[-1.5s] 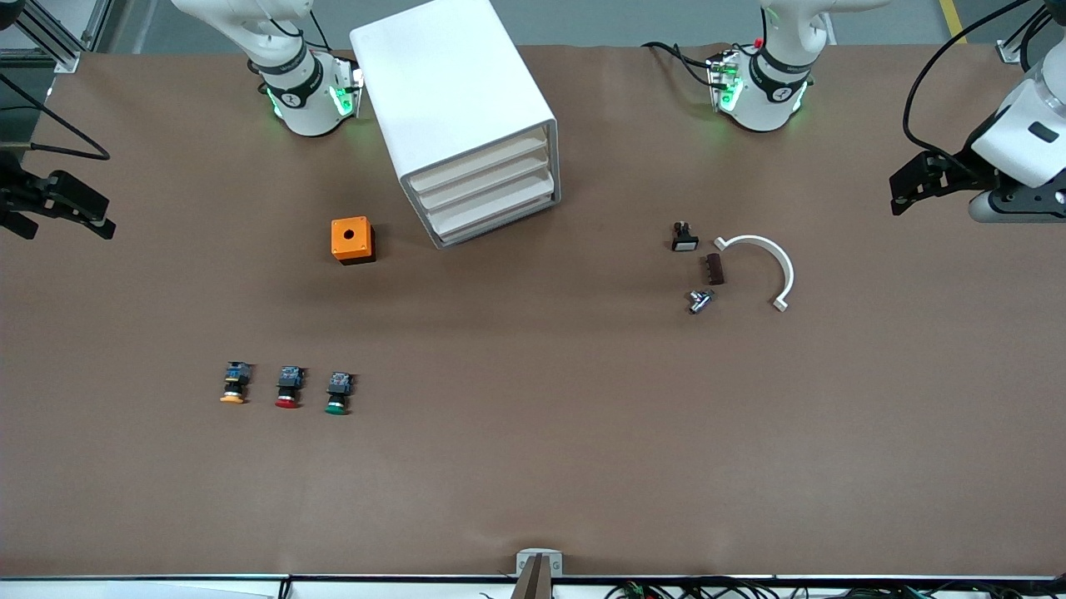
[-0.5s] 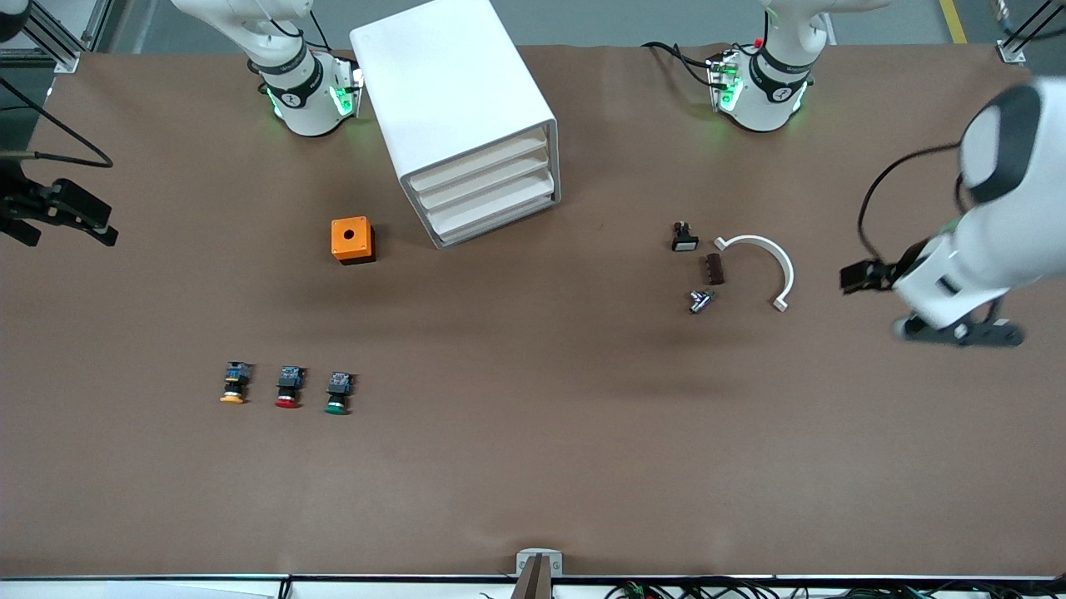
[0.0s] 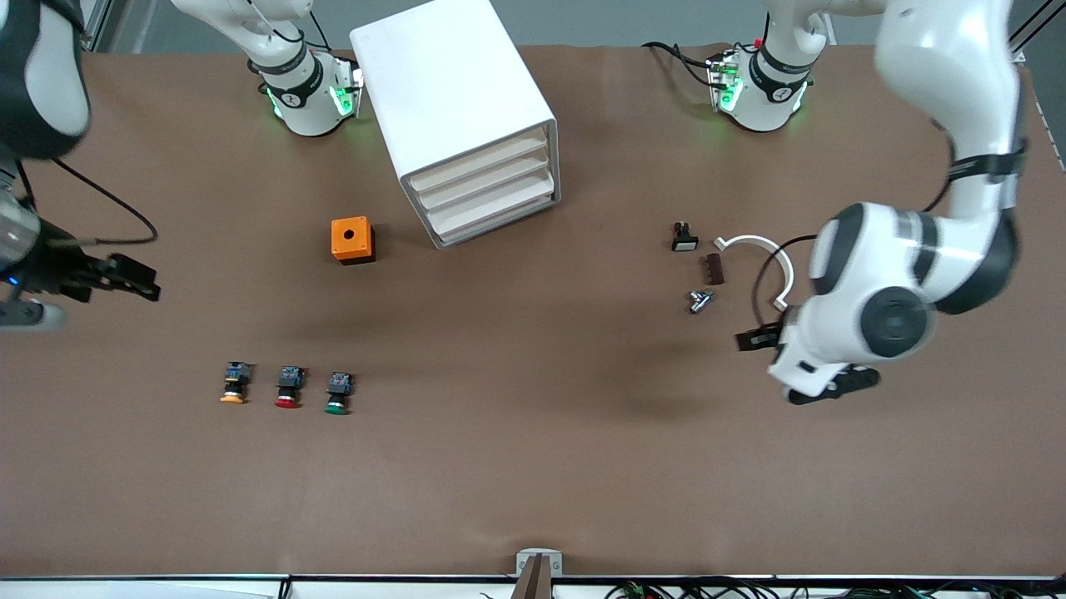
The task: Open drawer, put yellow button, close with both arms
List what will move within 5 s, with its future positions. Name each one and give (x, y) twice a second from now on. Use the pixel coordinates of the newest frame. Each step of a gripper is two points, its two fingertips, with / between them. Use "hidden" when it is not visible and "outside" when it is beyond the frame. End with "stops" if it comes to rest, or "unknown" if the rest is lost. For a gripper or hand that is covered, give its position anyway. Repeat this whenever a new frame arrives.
yellow push button: (235, 383) (235, 383) (235, 383) (235, 383) (235, 383) (235, 383) (229, 383) (224, 384) (225, 379) (255, 352) (319, 309)
white drawer: (455, 100) (455, 100) (455, 100) (455, 100) (455, 100) (455, 101) (460, 113) (464, 126) (474, 149) (496, 198) (496, 198)
robot's left gripper: (749, 337)/(800, 323) (660, 325)/(689, 286) (588, 287)/(594, 241) (553, 263)/(543, 225) (526, 223)/(520, 195) (506, 196)/(501, 170) (491, 169)/(486, 148) (484, 158)/(483, 151) (512, 216)/(511, 210) (526, 257)/(524, 247) (553, 291)/(547, 252)
robot's right gripper: (92, 296)/(156, 295) (165, 344)/(217, 345) (198, 366)/(243, 368) (212, 365)/(255, 368) (225, 366)/(252, 368) (232, 367)/(247, 368) (230, 373)/(245, 373) (218, 372)/(235, 371) (217, 362)/(234, 362) (253, 330)/(271, 333) (326, 280)/(343, 288)

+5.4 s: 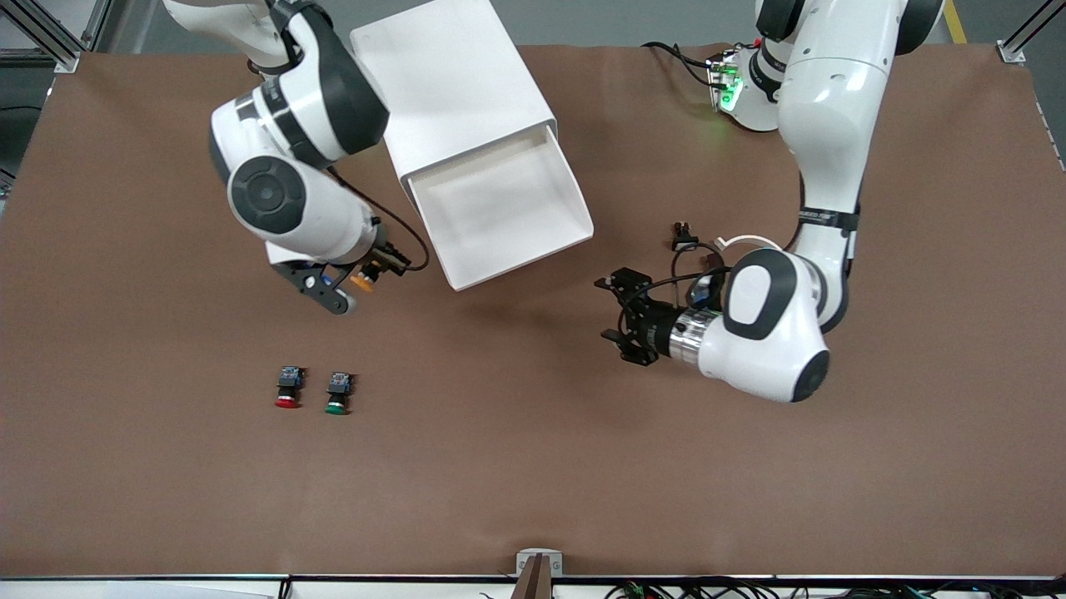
yellow push button: (370, 271) (430, 244) (460, 246) (489, 250) (502, 251) (504, 250) (504, 249) (490, 218) hidden hidden (465, 165)
white drawer: (496, 198) (496, 198) (496, 198) (496, 198) (496, 198) (496, 198) (495, 196) (481, 164) (459, 110) (455, 100) (455, 100)
robot's left gripper: (601, 329)/(595, 283) (666, 361)/(658, 309) (698, 370)/(701, 316) (680, 361)/(698, 312) (660, 356)/(692, 318) (599, 322)/(641, 295) (537, 284)/(583, 265) (499, 245)/(546, 232) (466, 197)/(511, 183) (463, 191)/(507, 176) (546, 279)/(591, 256)
robot's right gripper: (379, 245)/(395, 256) (447, 221)/(459, 235) (504, 219)/(513, 234) (517, 236)/(524, 251) (504, 230)/(519, 270) (398, 245)/(424, 290) (249, 273)/(294, 300) (116, 270)/(168, 282) (57, 239)/(116, 246) (80, 232)/(144, 235) (76, 232)/(141, 236)

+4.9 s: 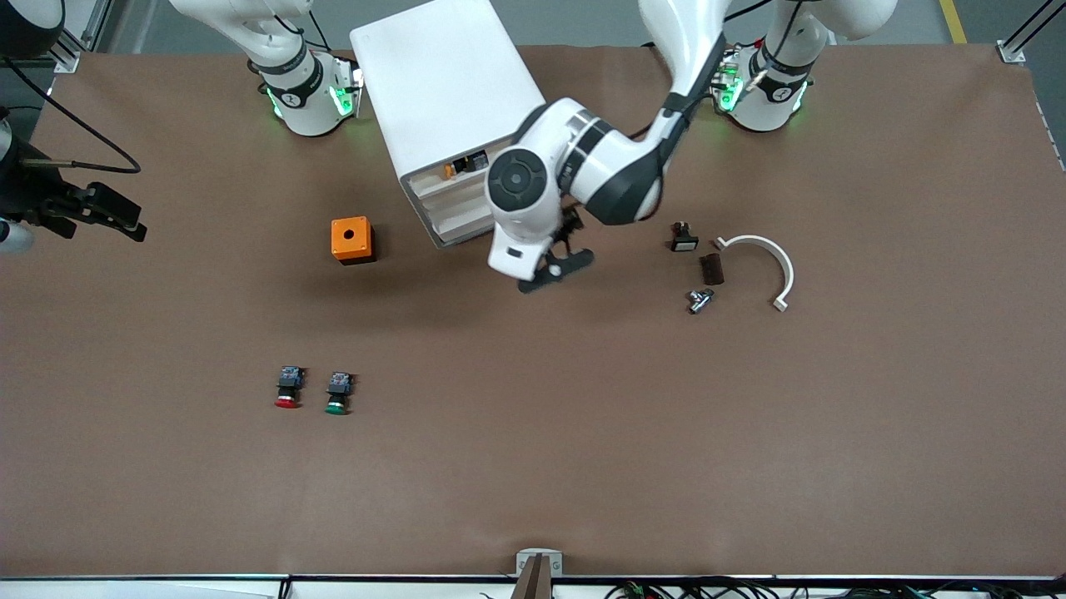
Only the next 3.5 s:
robot's left gripper: (514, 252)/(558, 231) (636, 328)/(685, 300) (784, 335)/(842, 311) (862, 292)/(927, 276) (889, 230)/(954, 222) (858, 196)/(927, 191) (870, 179)/(939, 172) (874, 175)/(945, 171)

